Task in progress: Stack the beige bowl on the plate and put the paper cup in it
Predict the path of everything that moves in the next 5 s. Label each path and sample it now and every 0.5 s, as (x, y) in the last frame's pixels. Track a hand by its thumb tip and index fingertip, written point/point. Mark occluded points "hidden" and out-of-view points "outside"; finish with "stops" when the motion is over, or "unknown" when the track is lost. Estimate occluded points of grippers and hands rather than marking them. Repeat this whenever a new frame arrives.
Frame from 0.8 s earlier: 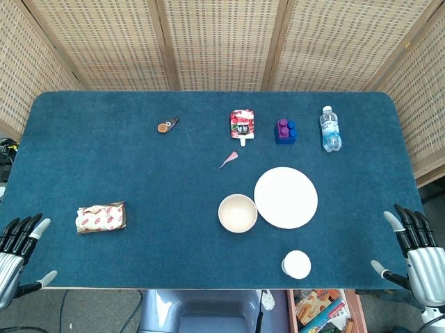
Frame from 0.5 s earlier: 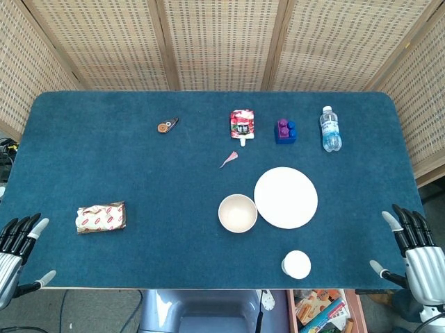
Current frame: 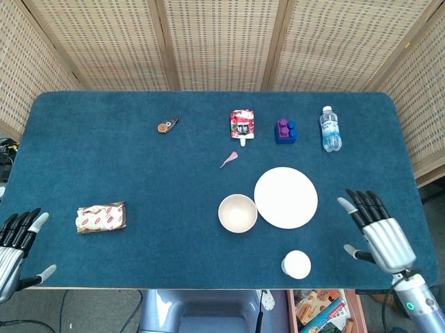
beige bowl: (238, 213) (238, 213) (238, 213) (235, 213) (228, 210) (257, 188) (295, 182) (286, 191) (282, 192) (285, 194) (288, 196)
left robot hand: (55, 266)/(47, 214) (58, 258)/(51, 205) (58, 252)/(50, 200) (58, 251)/(50, 199) (58, 251)/(50, 199) (58, 254)/(51, 202) (60, 256)/(52, 203) (57, 255)/(48, 202) stops
right robot hand: (345, 246)/(339, 199) (292, 244)/(264, 215) (264, 237)/(235, 217) (254, 231)/(234, 217) (247, 225)/(233, 213) (273, 204)/(264, 191) (308, 198)/(301, 185) (300, 207)/(292, 194) (297, 207)/(289, 194) (314, 222)/(296, 202) (329, 243)/(304, 219)

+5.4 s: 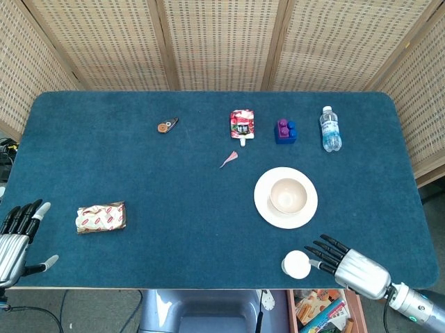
white paper cup: (296, 264) (296, 264) (295, 264) (292, 260) (286, 228) (287, 189) (290, 186) (291, 191) stops
right robot hand: (337, 279)/(310, 262) (324, 279)/(302, 266) (313, 275)/(300, 266) (306, 270)/(293, 259) (299, 240)/(289, 227) (296, 200)/(288, 186) (300, 197)/(290, 183) (302, 201)/(292, 188) (306, 203)/(295, 187) (316, 209)/(303, 191) (333, 229)/(321, 197)

